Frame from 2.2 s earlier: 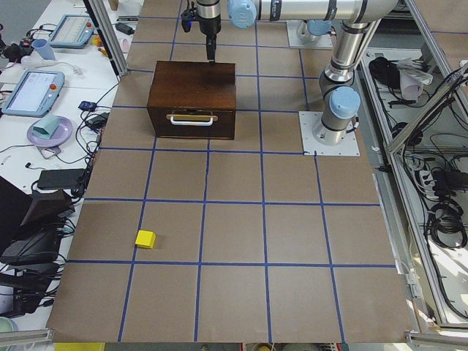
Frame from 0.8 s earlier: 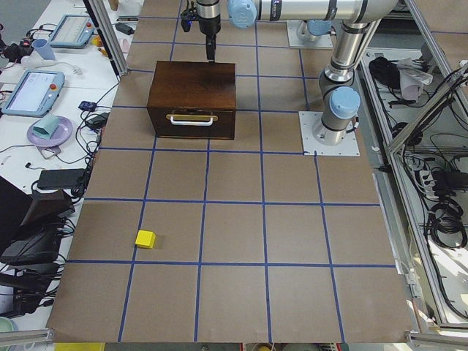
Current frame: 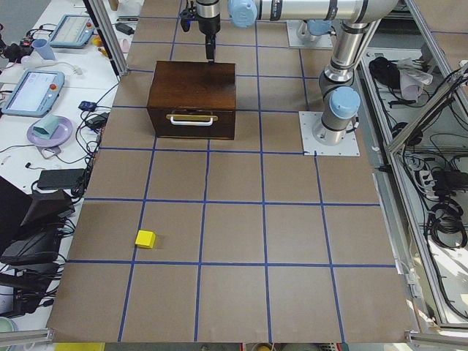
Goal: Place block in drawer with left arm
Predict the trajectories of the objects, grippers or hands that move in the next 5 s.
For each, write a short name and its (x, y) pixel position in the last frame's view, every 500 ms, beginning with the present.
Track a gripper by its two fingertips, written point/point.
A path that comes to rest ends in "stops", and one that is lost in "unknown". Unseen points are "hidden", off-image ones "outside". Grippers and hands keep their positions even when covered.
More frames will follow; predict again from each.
robot's left gripper: (212, 66)/(213, 51) (206, 76)/(208, 59) (198, 103)/(201, 85) (191, 128)/(194, 107) (185, 139)/(188, 118) (187, 143)/(189, 122) (188, 142)/(189, 121) (190, 142)/(191, 121) (191, 143)/(191, 123) stops

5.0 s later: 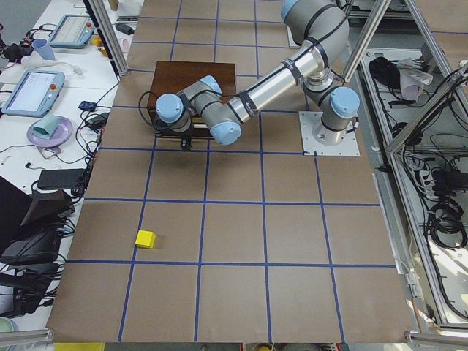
wooden drawer with white handle: (192, 107) (192, 109) (191, 111) (191, 114) (191, 116) (191, 118) (191, 120) (190, 122) (190, 124) stops
robot's left gripper: (190, 146)/(191, 126) (189, 148)/(190, 128) (187, 150)/(189, 130) (186, 154)/(188, 134) (185, 156)/(187, 136) (183, 157)/(186, 137) (182, 160)/(185, 140) (179, 163)/(182, 143) (177, 164)/(182, 144) stops

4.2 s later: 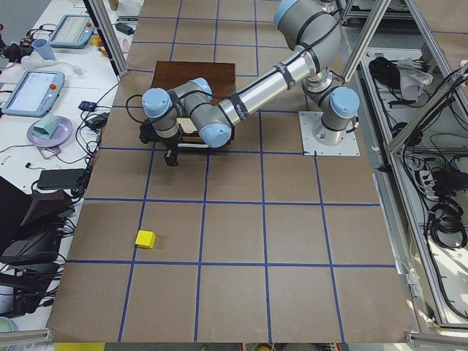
robot's left gripper: (176, 164)/(181, 145) (175, 166)/(181, 147) (174, 166)/(180, 147) (173, 167)/(180, 148) (173, 168)/(180, 149) (173, 172)/(181, 153) (173, 173)/(181, 154) (173, 171)/(180, 152) (169, 178)/(175, 158) (163, 200)/(167, 179) (156, 222)/(160, 200)

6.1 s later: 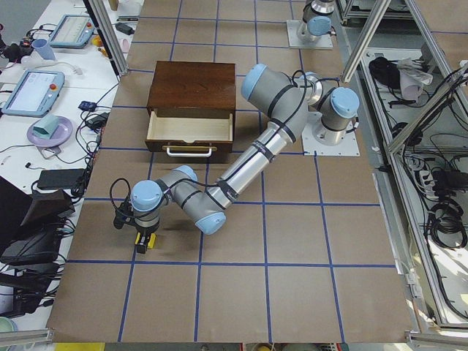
yellow block: (146, 239) (146, 239) (148, 226) (153, 203) (158, 181) (165, 157) (173, 131) (179, 117) (181, 122) (184, 127) (186, 131)
robot's left gripper: (144, 249)/(151, 227) (144, 249)/(150, 229) (143, 245)/(148, 232) (148, 230)/(154, 217) (156, 193)/(159, 179) (165, 156)/(166, 143) (174, 127)/(174, 115) (180, 122)/(182, 112) (181, 131)/(184, 121) (183, 136)/(186, 125) (184, 137)/(187, 122)

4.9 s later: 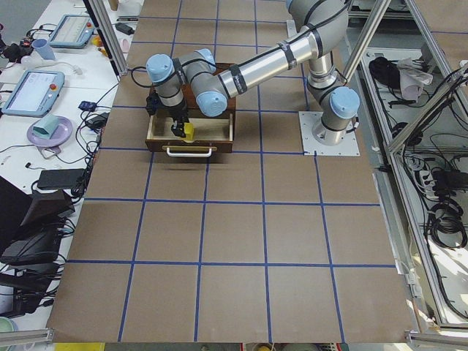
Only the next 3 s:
robot's left gripper: (184, 136)/(187, 125) (181, 133)/(186, 115) (183, 114)/(186, 97) (193, 85)/(192, 69) (203, 68)/(202, 53) (211, 62)/(212, 48) (215, 62)/(216, 48)

